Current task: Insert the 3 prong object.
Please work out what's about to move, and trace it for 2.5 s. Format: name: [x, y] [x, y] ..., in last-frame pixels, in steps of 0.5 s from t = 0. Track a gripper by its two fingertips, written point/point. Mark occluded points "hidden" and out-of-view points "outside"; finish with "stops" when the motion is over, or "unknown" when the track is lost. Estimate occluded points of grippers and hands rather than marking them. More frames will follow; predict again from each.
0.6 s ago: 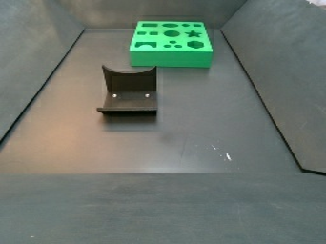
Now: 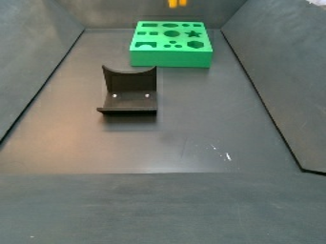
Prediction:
orange three-prong peg: [177, 3] [172, 13] [171, 24] [173, 26] [175, 34] [176, 39]
robot gripper: outside outside [162, 17]/[184, 22] [165, 20]/[187, 25] [167, 29]/[187, 35] [168, 35]/[187, 41]

